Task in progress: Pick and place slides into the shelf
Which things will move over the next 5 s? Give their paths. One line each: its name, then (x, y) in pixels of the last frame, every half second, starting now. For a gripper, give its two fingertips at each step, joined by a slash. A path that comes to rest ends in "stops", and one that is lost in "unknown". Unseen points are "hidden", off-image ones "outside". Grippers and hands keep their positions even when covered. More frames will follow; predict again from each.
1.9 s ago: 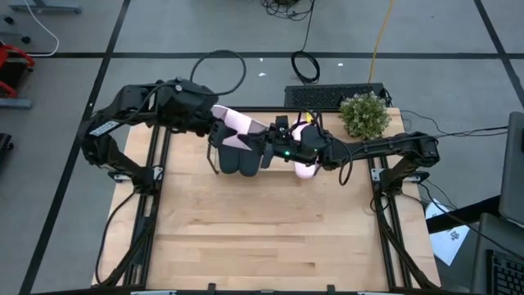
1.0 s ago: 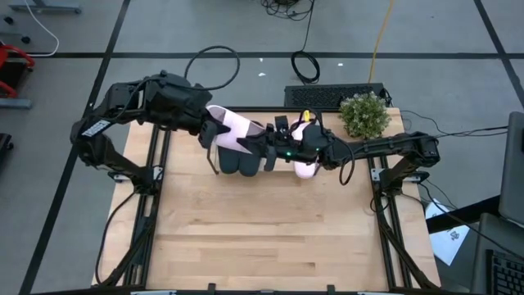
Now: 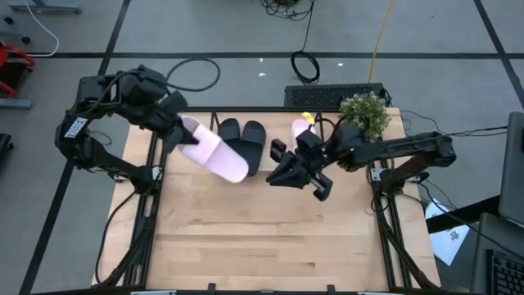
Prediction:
pink slide sandal: (210, 150) (214, 180) (225, 196) (239, 197) (259, 195) (268, 184) (272, 176) (275, 180) (277, 182) (281, 175) (283, 162)
robot's left gripper: (199, 140)/(199, 140) (203, 172)/(203, 172) (217, 191)/(217, 191) (234, 184)/(234, 184) (251, 181)/(251, 181) (261, 168)/(261, 168) (263, 161)/(263, 161) (267, 161)/(267, 161) (270, 168)/(270, 168) (272, 164)/(272, 164) (266, 146)/(266, 146)
robot's right gripper: (271, 183)/(269, 180) (269, 186)/(268, 185) (272, 201)/(271, 198) (275, 196)/(275, 193) (279, 192)/(279, 190) (285, 184)/(285, 182) (285, 183)/(287, 178) (288, 180)/(289, 173) (282, 176)/(282, 171) (286, 166)/(286, 165) (294, 153)/(294, 153)

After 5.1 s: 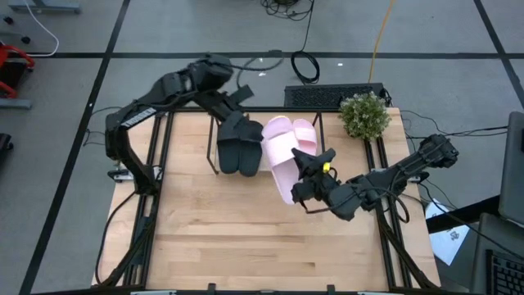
pink slide sandal: (283, 159) (278, 145) (273, 143) (275, 144) (277, 145) (279, 145) stops
robot's left gripper: (263, 141)/(263, 141) (237, 123)/(237, 124) (225, 119)/(225, 121) stops
robot's right gripper: (293, 150)/(293, 150) (290, 133)/(290, 133) (282, 130)/(282, 130) (289, 132)/(289, 132) (283, 133)/(283, 133) (282, 132)/(283, 132) (285, 132)/(285, 132) (283, 134)/(283, 134) (285, 134)/(285, 134) (282, 138)/(282, 138) (279, 141)/(281, 136)

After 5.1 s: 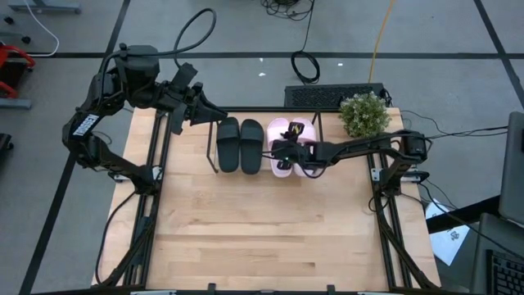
robot's left gripper: (227, 115)/(226, 117) (225, 116)/(224, 118) (176, 134)/(175, 137) (146, 153)/(144, 156) (156, 180)/(154, 183) (195, 193)/(193, 195) (198, 207)/(196, 210) (182, 199)/(180, 201) (181, 202)/(179, 204) (182, 200)/(180, 203) (195, 203)/(193, 206)
robot's right gripper: (278, 141)/(280, 135) (277, 141)/(281, 130) (322, 139)/(324, 135) (344, 146)/(345, 145) (349, 166)/(349, 166) (353, 154)/(353, 153) (348, 158)/(348, 158) (345, 166)/(345, 166) (341, 186)/(341, 186) (339, 184)/(339, 183) (339, 181)/(339, 181)

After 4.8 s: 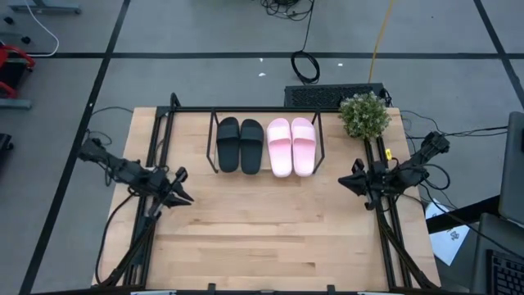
robot's left gripper: (192, 202)/(190, 205) (199, 197)/(197, 200) (201, 192)/(200, 195) stops
robot's right gripper: (338, 182)/(338, 182) (338, 180)/(338, 179) (333, 174)/(333, 174) (329, 180)/(329, 179) (327, 182)/(327, 182) (327, 179)/(327, 179) (329, 176)/(329, 175) stops

